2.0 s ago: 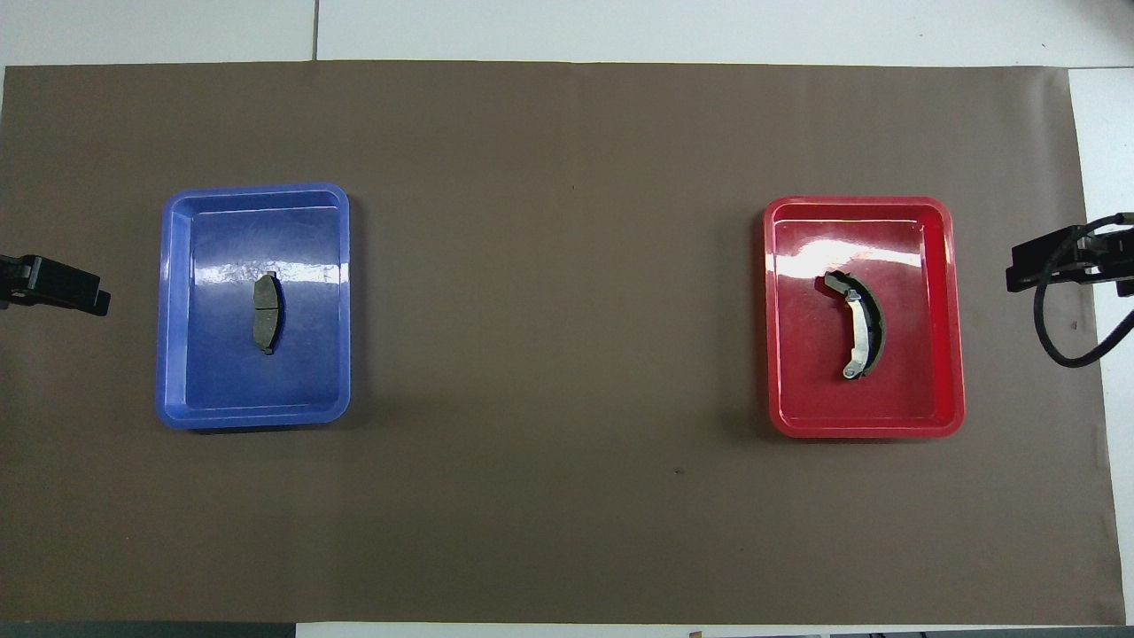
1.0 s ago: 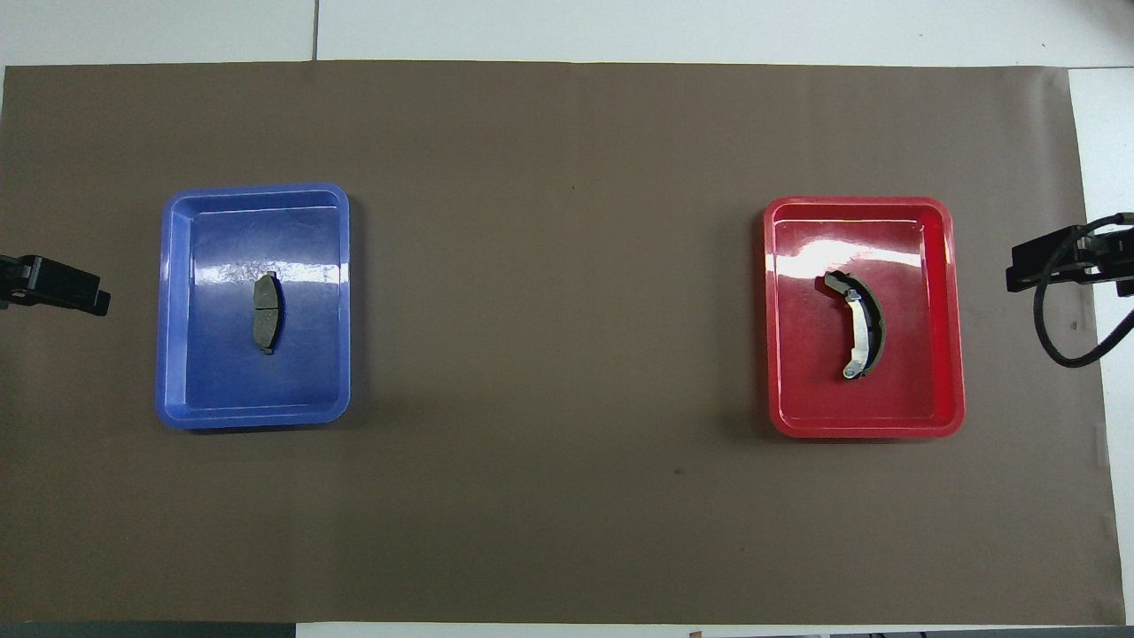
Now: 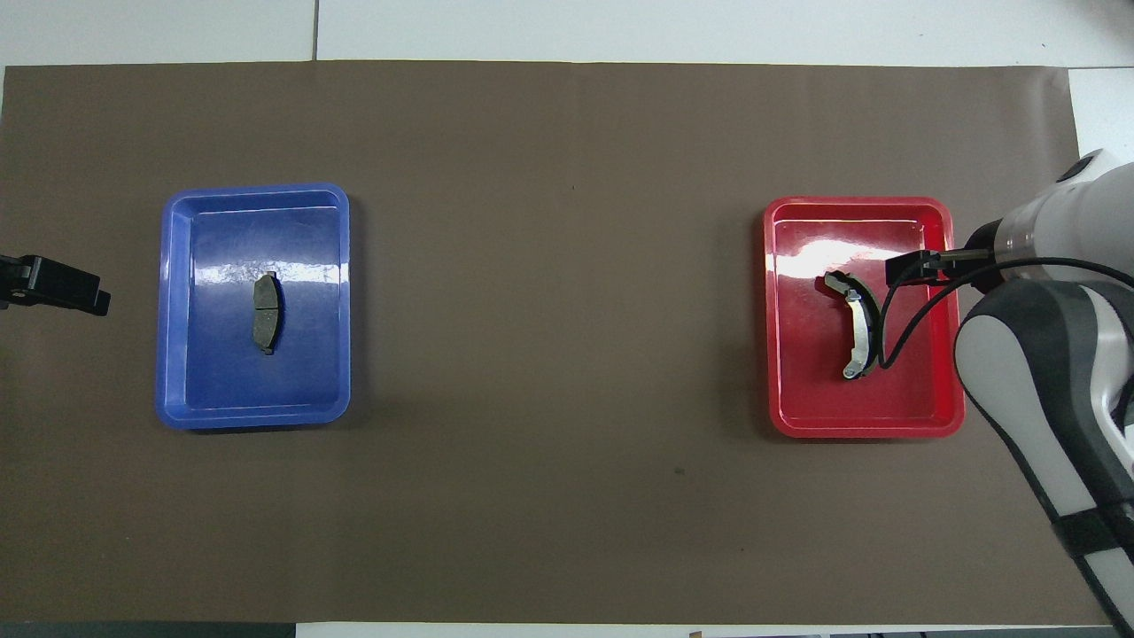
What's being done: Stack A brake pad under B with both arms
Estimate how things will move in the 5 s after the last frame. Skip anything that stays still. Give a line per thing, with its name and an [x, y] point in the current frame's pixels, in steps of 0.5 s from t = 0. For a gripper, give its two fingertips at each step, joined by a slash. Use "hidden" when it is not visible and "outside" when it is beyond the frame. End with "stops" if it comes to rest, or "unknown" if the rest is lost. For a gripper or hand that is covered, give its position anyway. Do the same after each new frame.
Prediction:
small dark grey brake pad: [266, 312] [266, 312] [266, 312] [266, 312] [264, 315] [298, 313] [361, 301] hidden [553, 305] stops
curved silver and black brake shoe: [859, 323] [859, 323] [859, 323] [858, 323] [862, 315] [884, 302] [893, 298] [866, 292] [803, 279] [693, 269] hidden
robot's left gripper: [89, 300]/outside [89, 301]/outside [153, 287]/[70, 282] [256, 309]/[190, 303] [281, 310]/[244, 307] [289, 310]/[262, 307] [465, 306]/[438, 306] [565, 300]/[538, 300] [538, 283]/[474, 287] [332, 276]/[256, 278] [138, 295]/[50, 288]
robot's right gripper: [970, 276]/[893, 277] [918, 298]/[851, 306] [897, 313]/[837, 324] [885, 316]/[842, 324] [877, 314]/[849, 318] [900, 296]/[870, 298] [947, 294]/[913, 296] [888, 291]/[855, 292] [825, 276]/[792, 278] [698, 267]/[666, 267] [606, 273]/[577, 276]

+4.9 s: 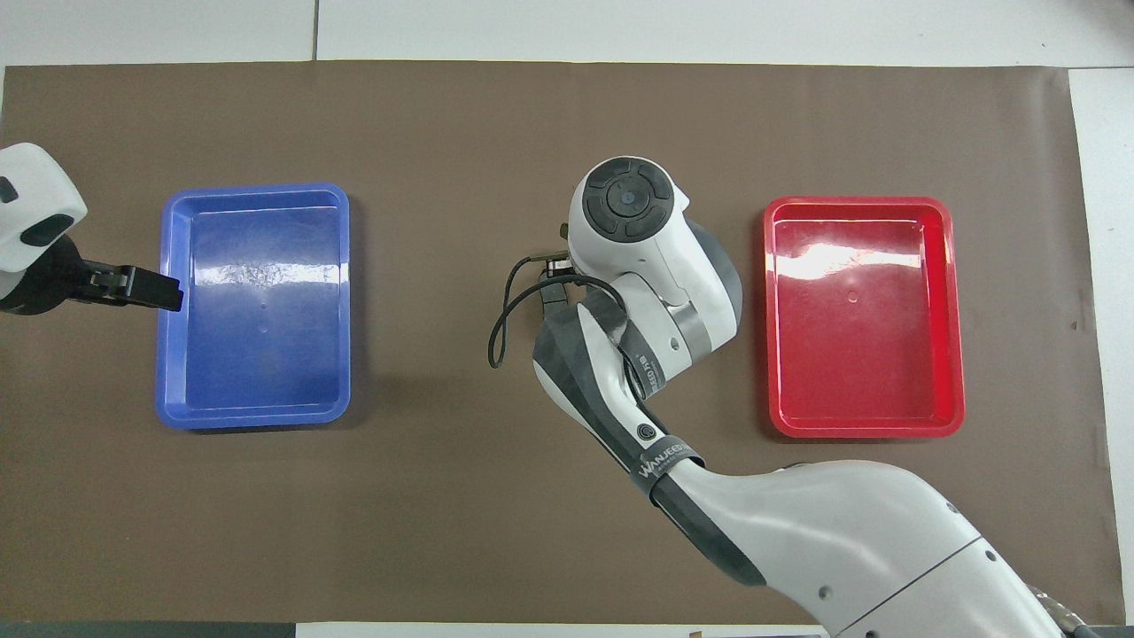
robot's left gripper: [164, 296]/[79, 290] [95, 292]/[1, 286] [95, 305]/[1, 299] stops
robot's right gripper: [615, 273]/[586, 275] [589, 281]/[561, 285] [582, 290]/[554, 293] [583, 293]/[556, 297] [594, 292]/[533, 299] [753, 221]/[679, 210] [939, 205]/[855, 188] [1094, 263]/[995, 247] [1131, 296]/[1028, 281] [1114, 294]/[1012, 282] [1126, 295]/[1023, 281]

